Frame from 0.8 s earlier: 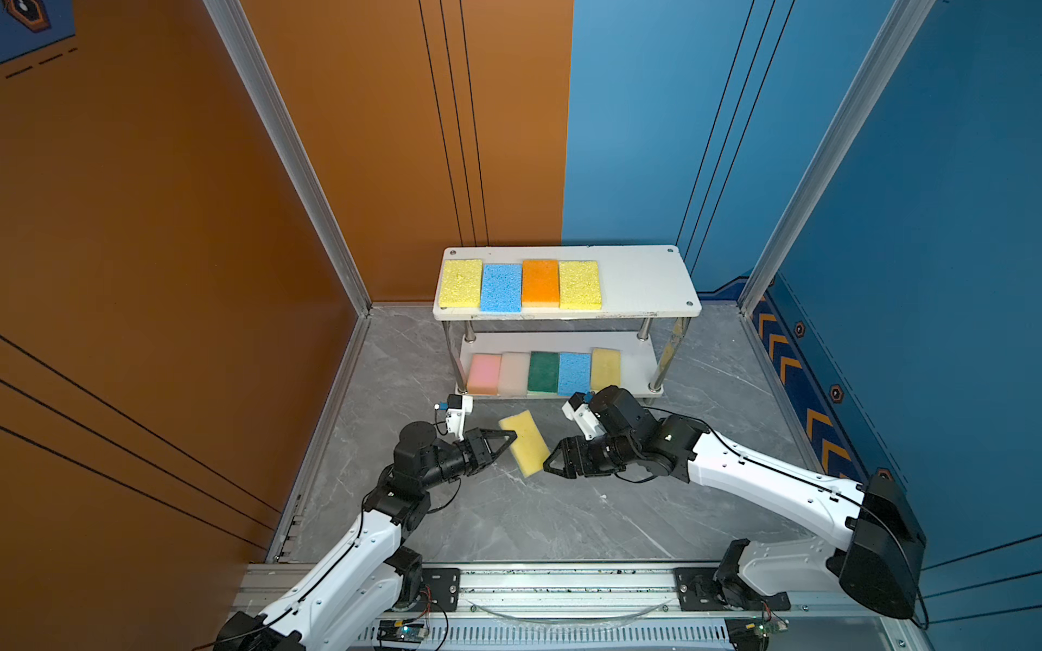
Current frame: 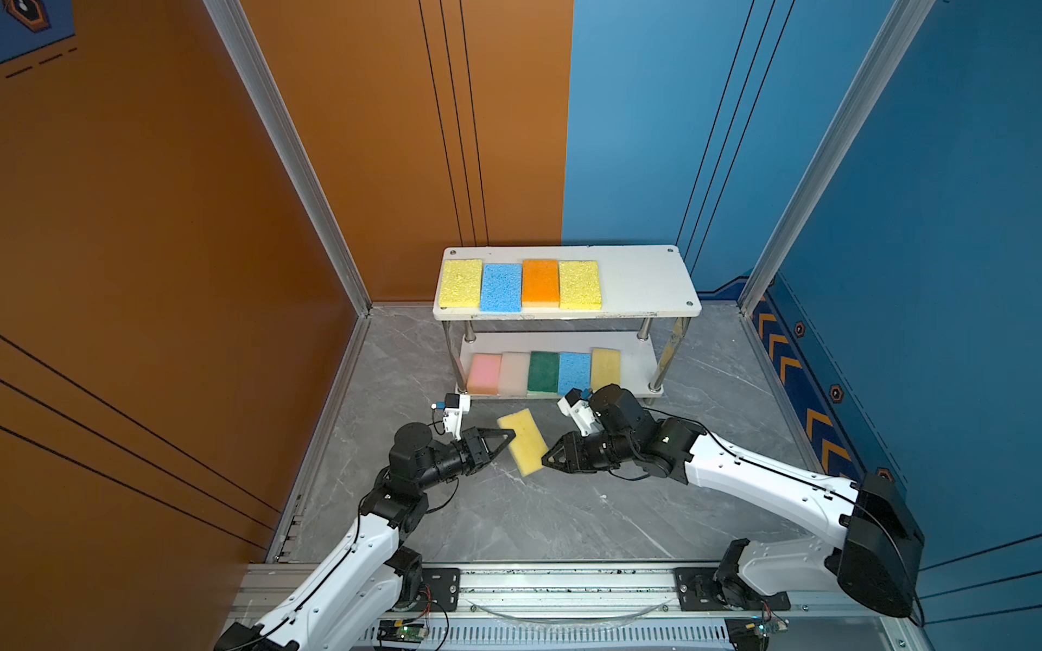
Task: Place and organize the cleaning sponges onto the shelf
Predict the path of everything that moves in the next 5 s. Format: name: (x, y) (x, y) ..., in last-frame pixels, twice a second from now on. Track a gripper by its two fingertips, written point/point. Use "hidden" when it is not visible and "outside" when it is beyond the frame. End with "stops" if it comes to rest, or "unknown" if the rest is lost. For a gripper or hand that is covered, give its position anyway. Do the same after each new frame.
yellow sponge with green backing: (523, 441) (521, 441) (530, 441) (539, 412) (592, 324) (629, 279) (630, 278) (621, 276) stops
robot's left gripper: (512, 435)/(514, 433) (509, 433)/(511, 431) (495, 431)/(505, 418) (460, 440)/(481, 429) (459, 447)/(482, 433) (457, 450)/(481, 436) stops
robot's right gripper: (543, 462)/(551, 462) (546, 460)/(546, 460) (551, 458)/(552, 458) (564, 435)/(564, 435) (612, 347)/(612, 347) (656, 304)/(656, 304) (647, 304)/(647, 304) (641, 301)/(641, 301) (630, 297)/(645, 304) (629, 293)/(647, 302) (627, 288)/(651, 302)

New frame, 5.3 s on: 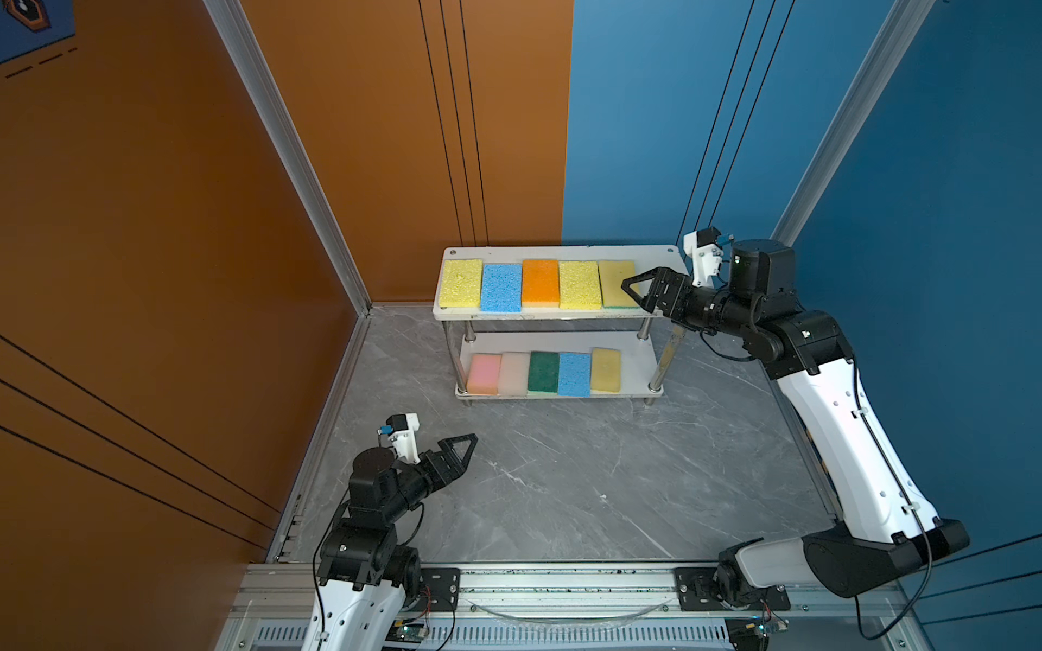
robot's left gripper: (451, 452)/(475, 437) (441, 444)/(466, 430) (417, 438)/(446, 421) (399, 437)/(434, 421) (391, 416)/(434, 406) (399, 408)/(441, 404) (411, 390)/(449, 389) stops
robot's right gripper: (624, 285)/(654, 300) (646, 299)/(674, 307) (682, 330)/(717, 334) (689, 367)/(733, 374) (677, 390)/(718, 394) (677, 384)/(718, 388) (678, 385)/(718, 390) (678, 390)/(718, 394) (675, 399)/(717, 402) (677, 381)/(718, 385) (678, 388)/(718, 392)

